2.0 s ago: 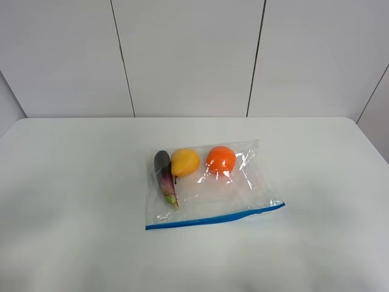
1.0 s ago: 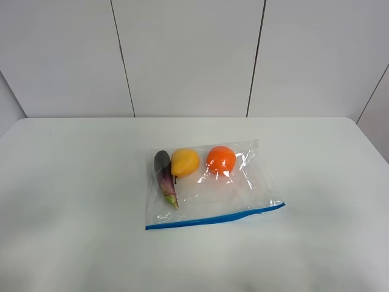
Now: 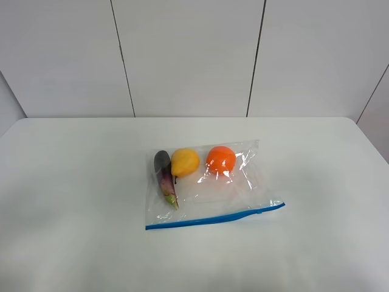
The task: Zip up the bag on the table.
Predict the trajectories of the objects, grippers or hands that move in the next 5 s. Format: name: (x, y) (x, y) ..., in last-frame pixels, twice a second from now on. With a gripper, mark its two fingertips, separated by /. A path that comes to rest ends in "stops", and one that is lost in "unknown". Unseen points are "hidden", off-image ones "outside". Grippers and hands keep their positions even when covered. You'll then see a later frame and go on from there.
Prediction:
clear zip bag with blue zipper and toy produce: (210, 183) (210, 183) (210, 183) (210, 183) (210, 183) (210, 183) (210, 183) (209, 183) (203, 181) (201, 181) (199, 180)
right gripper: outside (355, 159)/(388, 180) (323, 167)/(374, 179) (298, 184)/(344, 194) (271, 194)/(312, 203) (255, 191)/(292, 202) (250, 193)/(283, 207) (249, 199)/(276, 211) (256, 201)/(271, 208) (260, 201)/(268, 205) (262, 197)/(265, 200)

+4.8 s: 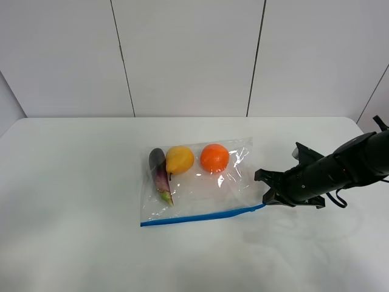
clear zip bag with blue zipper and toy produce: (199, 181) (198, 178) (195, 172) (191, 168) stops
right gripper: (263, 201)/(266, 204) (260, 189)/(262, 191) (256, 170)/(258, 172) (247, 154)/(249, 157) (245, 149)/(247, 152) (244, 144)/(245, 147) stops

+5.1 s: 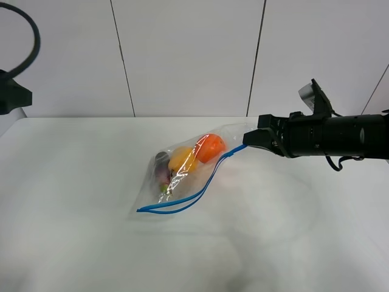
left gripper: (32, 102)/(12, 95) (75, 112)/(53, 103) (115, 126)/(90, 114) (150, 144)/(122, 130) (183, 155)/(156, 140) (217, 161)/(193, 146) (244, 166)/(222, 150) (247, 164)/(225, 149) stops

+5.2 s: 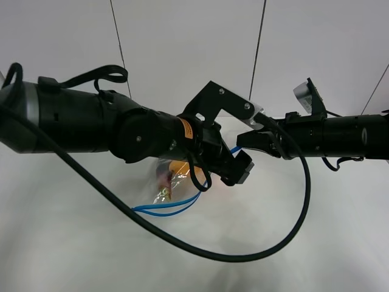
clear zip bag with blue zipper and toy produce: (187, 168) (187, 168) (188, 168) (188, 168) (188, 168) (188, 168) (190, 168) (194, 168) (198, 168) (201, 165) (202, 161)
left gripper: (246, 165)/(225, 150) (242, 165)/(226, 152) (238, 164)/(227, 153) (235, 162)/(228, 154) (232, 159)/(228, 155) (230, 157)/(228, 155) (230, 155)/(228, 153) (230, 152)/(228, 149) (227, 150)/(225, 148) (216, 148)/(214, 145) (205, 144)/(203, 141)
right gripper: (236, 144)/(238, 147) (237, 144)/(239, 147) (238, 145)/(240, 147) (238, 145)/(240, 147) (238, 145)/(240, 147) (238, 145)/(240, 147) (241, 143)/(243, 146) (246, 142)/(247, 144) (251, 140)/(253, 142) (254, 139)/(256, 141) (255, 138)/(257, 141)

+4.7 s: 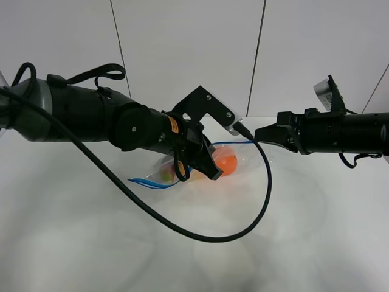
clear zip bag with blue zipper and toy produce: (202, 164) (202, 160) (202, 156) (202, 150) (202, 148) stops
left gripper: (210, 147)/(208, 144) (202, 142)/(200, 140) (191, 137)/(189, 135) (180, 133)/(178, 131) (170, 132)/(168, 130) (160, 130)/(158, 128) (150, 129)/(149, 127) (143, 130)/(141, 127) (137, 129)/(135, 127) (134, 129)/(132, 127) (134, 130)/(131, 127)

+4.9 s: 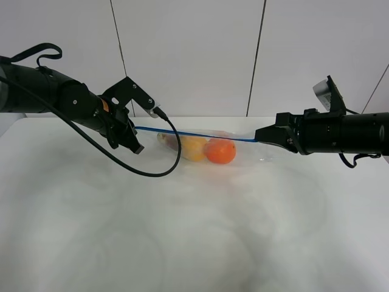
clear zip bag with blue zipper and toy produce: (201, 145) (203, 147) (205, 148) (206, 149) stops
left gripper: (134, 129)/(132, 127) (130, 134)/(126, 127) (131, 141)/(120, 127) (127, 145)/(111, 128) (108, 141)/(90, 130) (78, 130)/(59, 123) (47, 97)/(24, 94) outside outside outside outside
right gripper: (255, 138)/(257, 141) (260, 140)/(262, 142) (263, 140)/(264, 142) (265, 139)/(266, 142) (265, 140)/(267, 143) (266, 140)/(267, 143) (267, 142)/(269, 145) stops

